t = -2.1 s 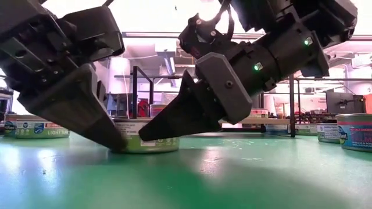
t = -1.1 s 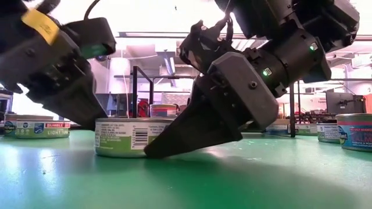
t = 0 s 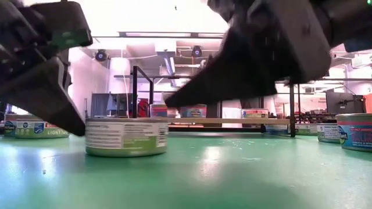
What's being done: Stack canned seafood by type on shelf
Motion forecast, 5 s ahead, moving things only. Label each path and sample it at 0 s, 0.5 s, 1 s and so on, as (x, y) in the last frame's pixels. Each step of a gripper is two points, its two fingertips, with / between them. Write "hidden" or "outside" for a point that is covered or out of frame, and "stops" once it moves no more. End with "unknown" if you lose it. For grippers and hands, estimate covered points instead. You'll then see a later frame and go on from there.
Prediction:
green and white tuna can: (127, 136) (167, 137) (177, 137) (179, 136) (177, 136) (171, 134) (171, 128) (170, 135) (169, 136) (163, 136) (158, 135)
robot's left gripper: (85, 133)/(85, 133) (131, 136)/(131, 136) (135, 133)/(135, 133) (144, 132)/(144, 132) (157, 130)/(157, 130) (159, 130)/(159, 130) (147, 118)/(147, 118) (113, 129)/(113, 129) (139, 122)/(139, 122) (152, 127)/(152, 127) (111, 90)/(111, 90)
robot's right gripper: (166, 103)/(171, 101) (164, 96)/(167, 101) (234, 126)/(218, 130) (206, 127)/(192, 125) (200, 144)/(189, 135) (193, 144)/(185, 136) (210, 151)/(203, 144) (211, 143)/(206, 136) (182, 136)/(180, 132) (174, 135)/(172, 132) (176, 140)/(176, 137)

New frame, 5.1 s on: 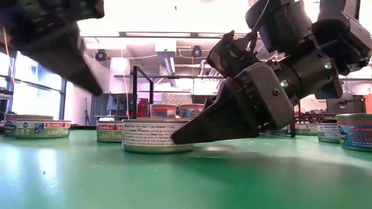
green and white tuna can: (158, 135) (168, 136) (171, 136) (174, 136) (176, 136) (177, 136) (183, 136) (196, 134) (201, 130) (197, 135) (184, 130)
robot's left gripper: (103, 94)/(103, 94) (141, 130)/(141, 130) (145, 128)/(145, 128) (149, 126)/(149, 126) (150, 125)/(150, 125) (153, 123)/(153, 123) (162, 112)/(162, 112) (136, 109)/(136, 109) (160, 129)/(160, 129) (171, 132)/(171, 132) (154, 106)/(154, 106)
robot's right gripper: (175, 139)/(176, 136) (177, 139)/(176, 137) (177, 139)/(177, 138) (179, 145)/(177, 139) (179, 144)/(176, 138) (185, 153)/(180, 143) (188, 145)/(188, 134) (201, 138)/(207, 131) (215, 141)/(215, 134) (209, 143)/(205, 141) (207, 139)/(216, 134)

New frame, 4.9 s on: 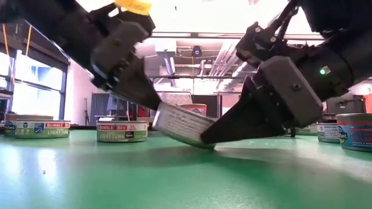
green and white tuna can: (187, 126) (176, 135) (169, 135) (167, 135) (178, 135) (178, 135) (180, 135) (178, 134) (186, 129) (213, 105) (229, 91)
robot's left gripper: (163, 109)/(163, 109) (145, 112)/(145, 112) (145, 112)/(145, 112) (141, 119)/(141, 119) (171, 139)/(171, 139) (181, 146)/(181, 146) (186, 144)/(186, 144) (192, 134)/(192, 134) (163, 42)/(163, 42) (134, 72)/(134, 72) (209, 57)/(209, 57)
robot's right gripper: (203, 138)/(212, 134) (215, 153)/(218, 143) (212, 149)/(214, 141) (196, 129)/(199, 128) (187, 132)/(190, 129) (185, 136)/(189, 133) (179, 133)/(186, 129) (182, 139)/(181, 132) (185, 139)/(191, 132) (218, 90)/(227, 91) (224, 97)/(239, 95)

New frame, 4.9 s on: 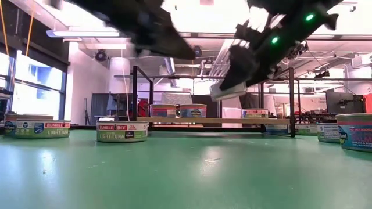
green and white tuna can: (228, 90) (230, 97) (231, 105) (232, 111) (230, 111) stops
robot's left gripper: (195, 57)/(195, 57) (219, 78)/(219, 78) (230, 103)/(230, 103) (225, 111)/(225, 111) (231, 102)/(231, 102) (216, 52)/(216, 52) (143, 34)/(143, 34) (99, 52)/(99, 52) (99, 50)/(99, 50) stops
robot's right gripper: (221, 89)/(237, 89) (230, 109)/(243, 104) (231, 113)/(242, 109) (235, 110)/(244, 105) (246, 90)/(253, 83) (239, 80)/(245, 80) (225, 94)/(226, 94) (226, 110)/(226, 110) stops

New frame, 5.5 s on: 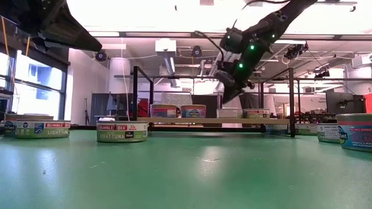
robot's left gripper: (100, 47)/(100, 47) (100, 44)/(100, 44) (101, 43)/(101, 43) (100, 43)/(100, 43) (98, 40)/(98, 40) (103, 51)/(103, 51) (86, 82)/(86, 82) (91, 115)/(91, 115) (100, 123)/(100, 123) (101, 123)/(101, 123) (100, 119)/(100, 119)
robot's right gripper: (222, 103)/(222, 103) (200, 104)/(200, 104) (198, 105)/(198, 105) (196, 82)/(196, 82) (257, 28)/(257, 28) (257, 89)/(255, 89) (142, 116)/(154, 117) (148, 140)/(161, 135) (133, 141)/(149, 139) (131, 136)/(147, 136) (144, 137)/(160, 132)

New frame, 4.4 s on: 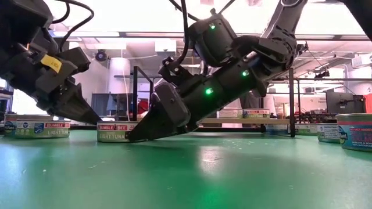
green and white tuna can: (122, 132) (126, 131) (127, 131) (134, 132) (127, 130) (117, 130) (105, 133) (100, 134) (107, 134) (123, 134) (128, 133)
green and white tuna can: (42, 129) (42, 129) (43, 129) (47, 128) (57, 121) (57, 119) (45, 126) (41, 129) stops
robot's left gripper: (101, 123)/(101, 123) (102, 121)/(102, 121) (98, 115)/(98, 115) (117, 133)/(117, 133) (137, 141)/(137, 141) (121, 99)/(121, 99) (88, 98)/(88, 98) (54, 105)/(54, 105) (77, 146)/(77, 146) (94, 140)/(94, 140) (105, 138)/(105, 138)
robot's right gripper: (131, 138)/(147, 137) (137, 138)/(154, 135) (155, 124)/(169, 116) (140, 132)/(152, 128) (138, 133)/(146, 134) (139, 140)/(152, 134) (144, 146)/(154, 137) (124, 121)/(134, 121) (125, 130)/(133, 129) (131, 144)/(140, 139) (127, 140)/(136, 134)

